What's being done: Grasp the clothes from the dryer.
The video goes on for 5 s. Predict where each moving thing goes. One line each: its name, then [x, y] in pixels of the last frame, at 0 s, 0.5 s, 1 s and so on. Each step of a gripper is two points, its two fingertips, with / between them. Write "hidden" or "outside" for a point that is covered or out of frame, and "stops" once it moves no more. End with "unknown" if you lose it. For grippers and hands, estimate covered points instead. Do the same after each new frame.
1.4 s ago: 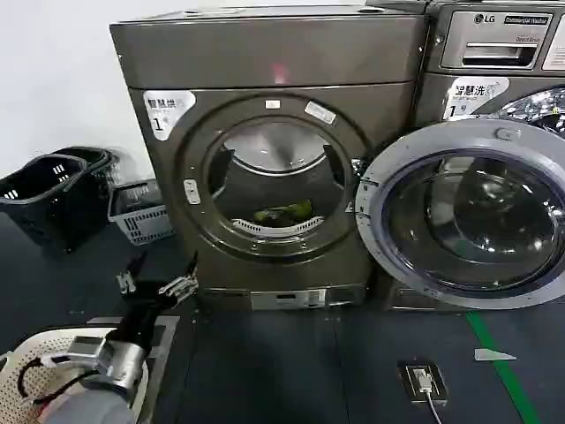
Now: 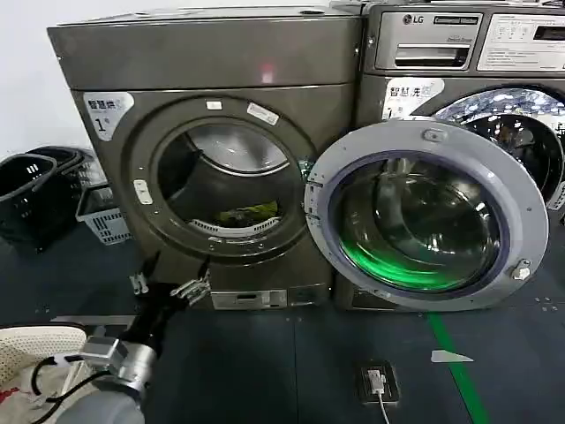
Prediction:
yellow-green cloth: [248, 214] [248, 219] [247, 225] [247, 235] [247, 243] [250, 248] stops
robot's left gripper: [151, 247]/[191, 248] [154, 245]/[193, 247] [154, 242]/[193, 243] [154, 241]/[194, 242] [155, 243]/[194, 244] [160, 234]/[198, 236] [193, 202]/[224, 204] [211, 178]/[237, 179] [246, 191]/[265, 205] [243, 220]/[247, 243] [226, 238]/[227, 260]

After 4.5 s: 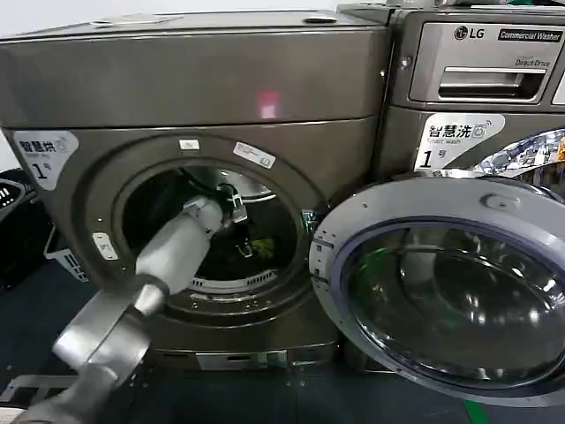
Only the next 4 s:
yellow-green cloth: [251, 250] [251, 250] [253, 252] [256, 252] [257, 253] [259, 249] [264, 238] [257, 223] [242, 206]
robot's left gripper: [243, 220]/[247, 243] [226, 238]/[227, 260] [234, 254]/[234, 276] [235, 270]/[235, 271] [235, 273]/[235, 273] [242, 265]/[242, 265] [245, 232]/[245, 232] [228, 191]/[228, 191] [204, 189]/[204, 189]

